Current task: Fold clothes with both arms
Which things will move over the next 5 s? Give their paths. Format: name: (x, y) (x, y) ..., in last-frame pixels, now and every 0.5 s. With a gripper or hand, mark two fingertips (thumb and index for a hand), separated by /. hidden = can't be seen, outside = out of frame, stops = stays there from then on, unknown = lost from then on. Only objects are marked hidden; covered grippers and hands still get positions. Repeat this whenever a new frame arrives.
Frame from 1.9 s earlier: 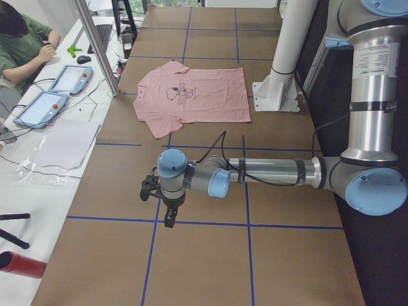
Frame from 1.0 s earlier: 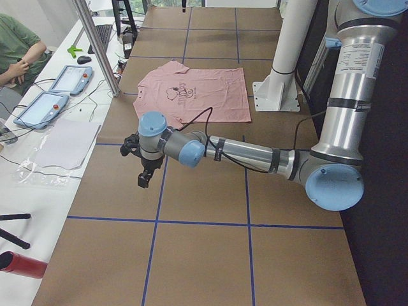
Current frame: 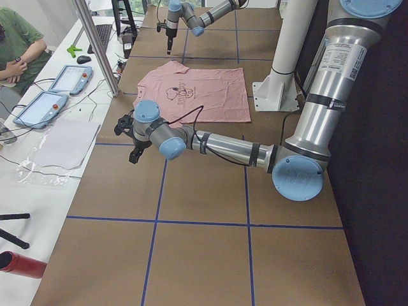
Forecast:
hand on the left: (22, 62)/(27, 66) (21, 62)/(25, 65) (19, 61)/(24, 65) (18, 60)/(23, 64) (18, 60)/(23, 64) (18, 60)/(23, 64) (17, 60)/(23, 63) (16, 59)/(21, 63) (10, 55)/(13, 62) (5, 52)/(8, 61) outside
hand on the right: (10, 73)/(8, 82) (9, 73)/(8, 82) (8, 73)/(8, 82) (8, 73)/(8, 82) (8, 73)/(8, 82) (8, 73)/(8, 82) (7, 73)/(8, 82) (6, 73)/(8, 82) (3, 59)/(4, 67) (0, 51)/(1, 57) (0, 60)/(2, 66)
robot's left gripper: (136, 161)/(146, 145) (136, 159)/(146, 144) (136, 159)/(146, 144) (136, 159)/(146, 144) (136, 159)/(146, 144) (136, 159)/(146, 144) (136, 159)/(146, 143) (137, 155)/(146, 139) (150, 136)/(154, 121) (155, 136)/(156, 123) (157, 141)/(159, 128)
robot's right gripper: (169, 55)/(169, 49) (171, 63)/(171, 57) (171, 64)/(172, 59) (171, 64)/(171, 61) (171, 63)/(171, 63) (169, 66)/(169, 66) (163, 76)/(163, 76) (164, 81)/(163, 77) (172, 75)/(173, 68) (181, 64)/(183, 57) (182, 63)/(183, 56)

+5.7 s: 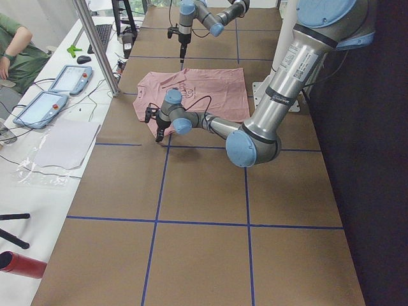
hand on the right: (0, 72)/(3, 79) (3, 80)/(3, 86) (5, 84)/(3, 89) stops
robot's left gripper: (157, 142)/(159, 131) (157, 137)/(158, 132) (157, 117)/(157, 116) (161, 100)/(161, 99) (162, 100)/(161, 95) (165, 111)/(164, 99) (168, 117)/(166, 105) (170, 116)/(168, 104) (172, 114)/(170, 102) (171, 115)/(169, 103) (170, 119)/(168, 107)

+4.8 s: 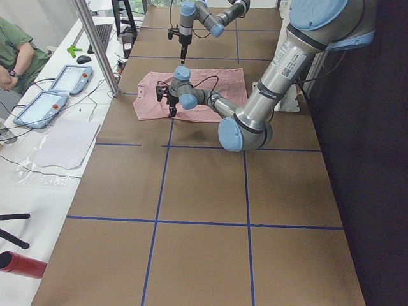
robot's left gripper: (170, 117)/(168, 105) (170, 119)/(168, 109) (168, 115)/(168, 114) (168, 114)/(168, 113) (168, 114)/(168, 111) (169, 113)/(169, 112) (169, 110)/(169, 110) (174, 107)/(174, 106) (177, 107)/(177, 102) (187, 106)/(187, 93) (201, 111)/(200, 98)
robot's right gripper: (183, 64)/(184, 57) (183, 64)/(185, 57) (183, 64)/(185, 57) (183, 64)/(185, 57) (183, 64)/(185, 57) (183, 64)/(185, 57) (183, 64)/(185, 57) (183, 64)/(185, 57) (183, 64)/(185, 57) (186, 64)/(188, 57) (212, 67)/(214, 60)

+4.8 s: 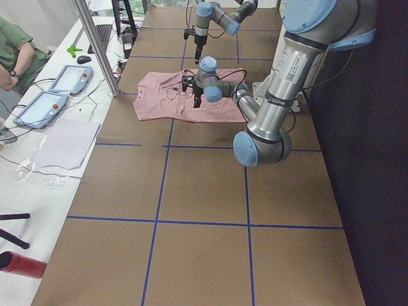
robot's left gripper: (194, 108)/(194, 95) (204, 114)/(203, 100) (205, 113)/(205, 99) (205, 113)/(205, 99) (205, 113)/(205, 99) (205, 112)/(205, 99) (206, 113)/(206, 100) (223, 122)/(219, 110) (249, 122)/(242, 111) (255, 122)/(247, 112) (253, 124)/(246, 115)
robot's right gripper: (197, 65)/(199, 58) (225, 69)/(226, 62) (236, 72)/(237, 66) (238, 72)/(239, 65) (239, 72)/(241, 66) (240, 72)/(241, 69) (240, 70)/(240, 70) stops

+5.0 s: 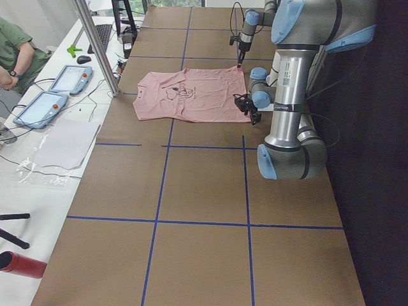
pink printed T-shirt: (193, 96) (193, 96) (194, 95) (198, 93) (206, 92) (212, 92) (204, 94) (196, 96) (193, 97) stops
robot's left gripper: (253, 124)/(246, 115) (250, 122)/(247, 118) (247, 118)/(247, 117) (249, 109)/(249, 109) (267, 92)/(267, 92) (263, 87)/(263, 87) (229, 92)/(229, 92) (192, 106)/(192, 105) (173, 119)/(173, 119) (169, 120)/(169, 120) (169, 117)/(169, 117)
robot's right gripper: (238, 68)/(238, 68) (238, 68)/(238, 68) (238, 68)/(238, 68) (241, 63)/(241, 63) (252, 52)/(252, 52) (245, 49)/(245, 48) (212, 52)/(212, 52) (184, 59)/(184, 58) (172, 62)/(173, 61) (169, 63)/(169, 63) (172, 67)/(172, 66)

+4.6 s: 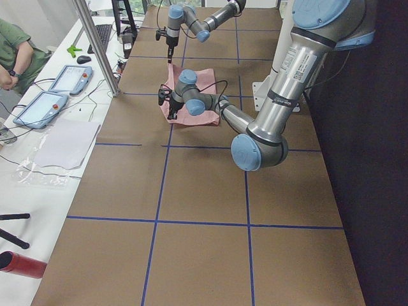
pink printed T-shirt: (191, 98) (191, 98) (191, 99) (191, 99) (191, 99) (191, 99) (191, 99) (198, 95) (212, 88) (219, 85) (220, 85)
robot's left gripper: (169, 119)/(169, 119) (169, 117)/(169, 117) (170, 121)/(170, 112) (173, 119)/(173, 106) (174, 116)/(173, 103) (174, 115)/(174, 102) (175, 114)/(174, 101) (176, 114)/(175, 100) (177, 113)/(176, 99) (180, 112)/(179, 98) (201, 108)/(198, 96)
robot's right gripper: (170, 64)/(170, 64) (173, 67)/(173, 67) (175, 68)/(176, 62) (194, 68)/(196, 62) (205, 73)/(207, 67) (208, 75)/(210, 68) (210, 74)/(211, 72) (215, 71)/(215, 71) (236, 67)/(236, 67) (260, 66)/(260, 66) (247, 67)/(248, 63)

